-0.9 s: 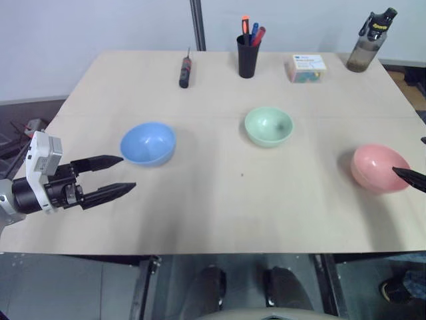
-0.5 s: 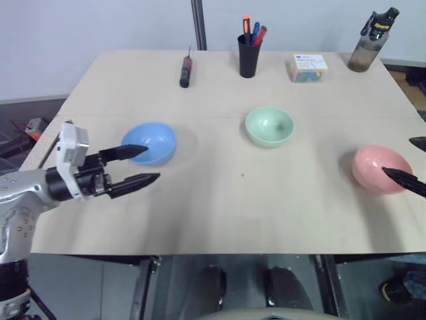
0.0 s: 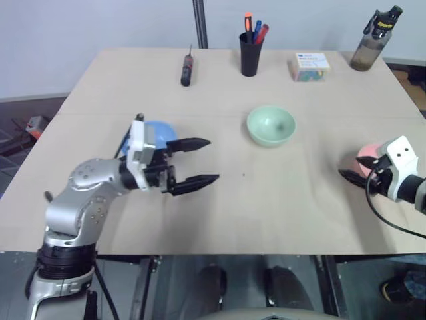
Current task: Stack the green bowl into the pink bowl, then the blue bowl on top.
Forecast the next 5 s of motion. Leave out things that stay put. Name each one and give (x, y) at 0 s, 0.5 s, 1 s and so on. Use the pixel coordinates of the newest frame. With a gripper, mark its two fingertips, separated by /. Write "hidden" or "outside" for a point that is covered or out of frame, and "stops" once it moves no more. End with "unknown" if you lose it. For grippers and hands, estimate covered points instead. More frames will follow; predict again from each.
pink bowl: (383, 168) (376, 159) (325, 163) (267, 169) (264, 169) (262, 169) (263, 169) (265, 168) (267, 165) (262, 165) (259, 166)
green bowl: (271, 125) (269, 125) (269, 125) (269, 125) (264, 124) (264, 122) (277, 118) (274, 133) (269, 156) (262, 164) (258, 166)
blue bowl: (149, 143) (147, 143) (147, 143) (147, 143) (142, 145) (138, 146) (138, 146) (142, 144) (147, 142) (146, 142) (141, 139)
left gripper: (211, 142)/(220, 175) (214, 141)/(223, 175) (214, 142)/(224, 175) (214, 143)/(224, 175) (210, 143)/(222, 175) (207, 144)/(220, 176) (199, 141)/(214, 171) (180, 130)/(200, 153) (157, 143)/(171, 160) (153, 145)/(166, 161) (156, 147)/(165, 156)
right gripper: (355, 158)/(338, 170) (356, 161)/(349, 165) (310, 170)/(306, 181) (258, 179)/(254, 200) (270, 144)/(268, 170) (276, 125)/(276, 145) (281, 137)/(278, 144) (288, 141)/(278, 159) (279, 114)/(269, 151) (279, 114)/(268, 153) (282, 117)/(271, 156)

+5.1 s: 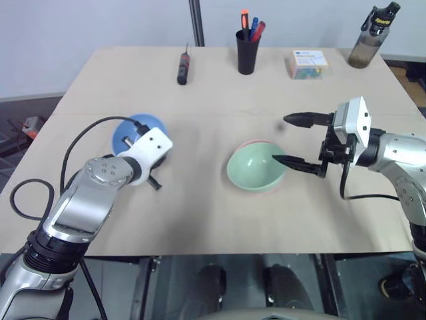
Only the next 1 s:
green bowl: (257, 166) (268, 164) (269, 162)
blue bowl: (140, 138) (216, 117) (251, 126)
left gripper: (157, 148)/(164, 155) (218, 139)/(225, 147) (244, 145)/(250, 157)
right gripper: (283, 118)/(272, 156) (353, 147)/(333, 181) (381, 160)/(356, 195)

